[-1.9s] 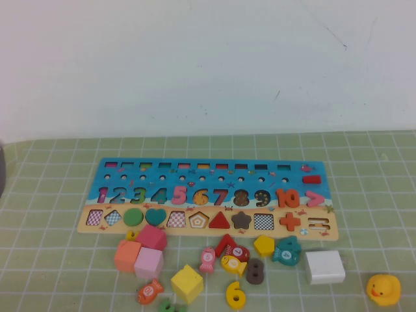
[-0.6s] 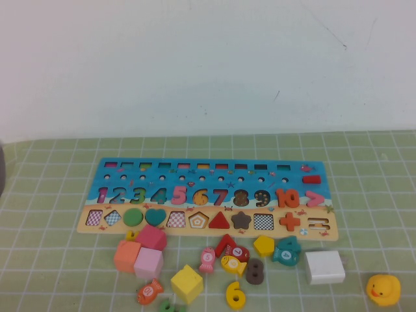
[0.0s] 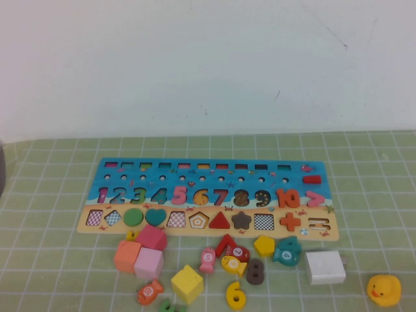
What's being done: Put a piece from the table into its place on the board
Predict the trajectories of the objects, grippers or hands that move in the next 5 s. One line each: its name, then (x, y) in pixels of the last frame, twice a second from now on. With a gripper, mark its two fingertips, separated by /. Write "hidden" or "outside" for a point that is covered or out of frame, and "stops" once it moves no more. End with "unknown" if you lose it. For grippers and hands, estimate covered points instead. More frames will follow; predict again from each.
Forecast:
yellow number 6 piece: (235, 296) (235, 296) (235, 296) (235, 296) (235, 296) (235, 296) (235, 296) (225, 273) (200, 216) (194, 186) (200, 196)
robot's right gripper: outside outside outside (347, 270)/(347, 269) (269, 278)/(269, 278) (229, 298)/(252, 288) (227, 306)/(251, 297) (224, 304)/(246, 297) (188, 222)/(205, 216) (184, 189)/(199, 186) (191, 199)/(206, 197)

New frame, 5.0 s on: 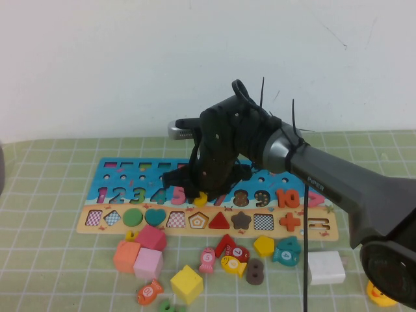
robot's right gripper: (191, 199)/(206, 197) (189, 193)/(204, 192) (191, 189)/(206, 188) (191, 199)/(205, 198) (189, 198)/(204, 197) (190, 200)/(209, 200) (200, 197)/(214, 196) (194, 187)/(200, 187) (188, 182)/(188, 182) (188, 190)/(188, 190) (203, 146)/(203, 146)

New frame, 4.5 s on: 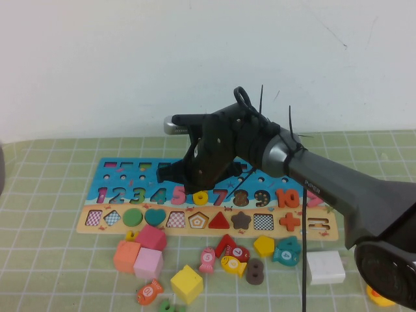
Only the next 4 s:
robot's right gripper: (188, 190)/(188, 190) (203, 146)/(203, 146) (227, 83)/(227, 83) (314, 129)/(314, 129) outside outside outside outside outside

